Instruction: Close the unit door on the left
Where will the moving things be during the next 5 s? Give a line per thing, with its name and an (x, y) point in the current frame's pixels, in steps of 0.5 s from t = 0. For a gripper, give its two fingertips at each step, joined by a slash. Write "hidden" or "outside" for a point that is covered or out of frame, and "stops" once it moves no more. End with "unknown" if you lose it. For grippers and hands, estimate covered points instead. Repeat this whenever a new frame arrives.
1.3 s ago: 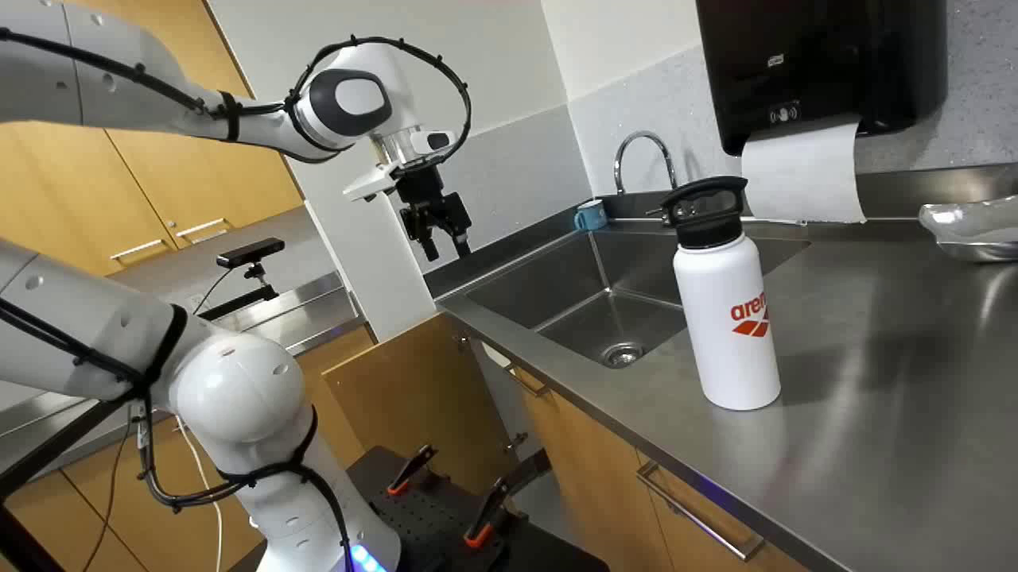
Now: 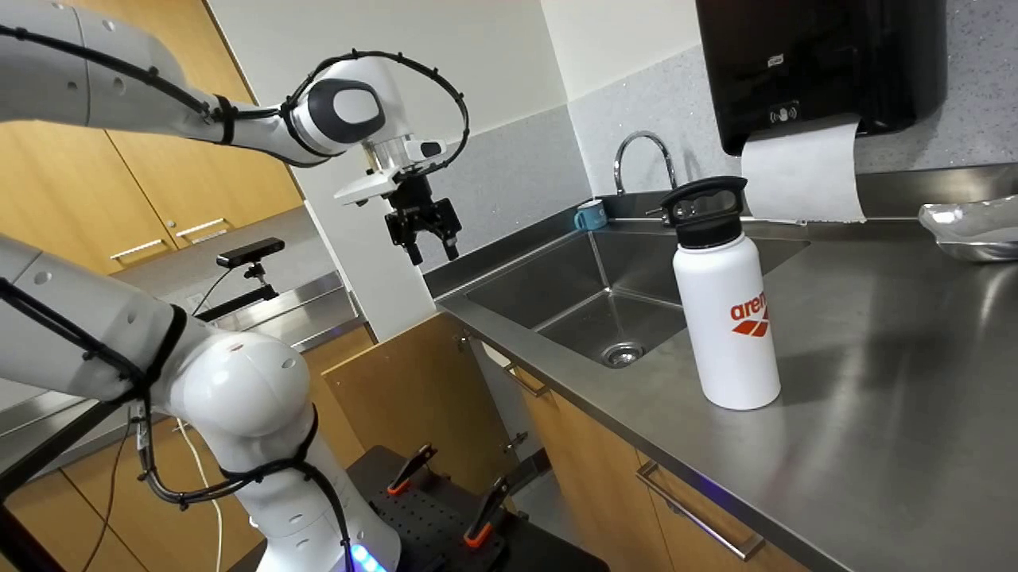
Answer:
gripper: (453, 259)/(419, 264) (414, 285)/(378, 293) (397, 300)/(359, 310) (401, 304)/(365, 316) (397, 328)/(365, 343) (373, 330)/(345, 346) (368, 335)/(347, 347) (355, 338)/(349, 341) (346, 339)/(346, 339) (344, 345)/(343, 346) (349, 350)/(349, 350)

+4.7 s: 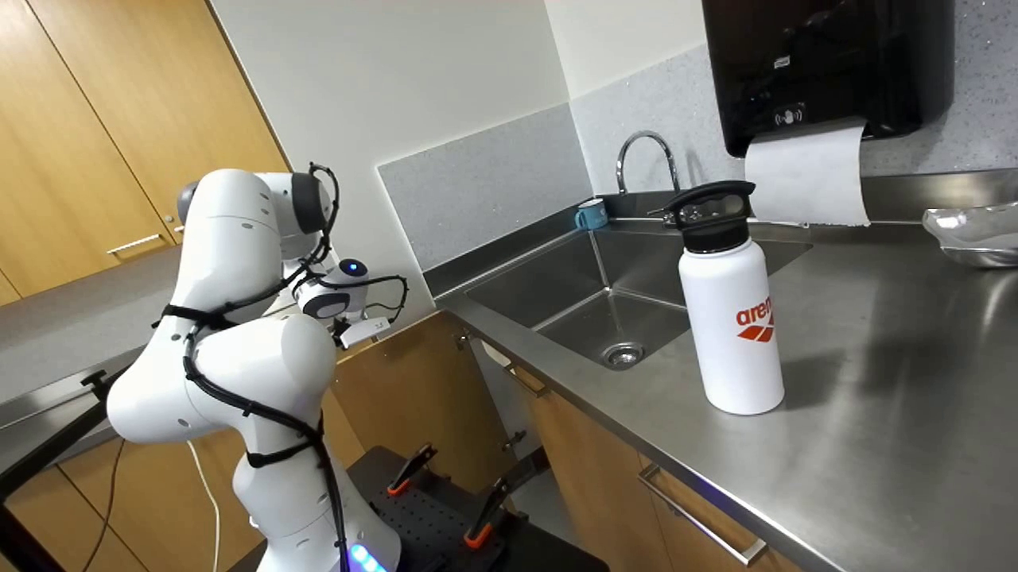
wooden cabinet door: (420, 411) (420, 411) (420, 411) (420, 411) (422, 413) (431, 415) (445, 417) (462, 418) (480, 420) (501, 421) (514, 421)
gripper: (346, 348)/(346, 348) (349, 354)/(349, 354) (347, 356)/(346, 356) (351, 355)/(351, 355) (365, 360)/(364, 360) (381, 362)/(381, 362) (409, 354)/(408, 354) (427, 349)/(426, 350) (444, 343)/(444, 343) (456, 335)/(456, 335) (427, 319)/(426, 320)

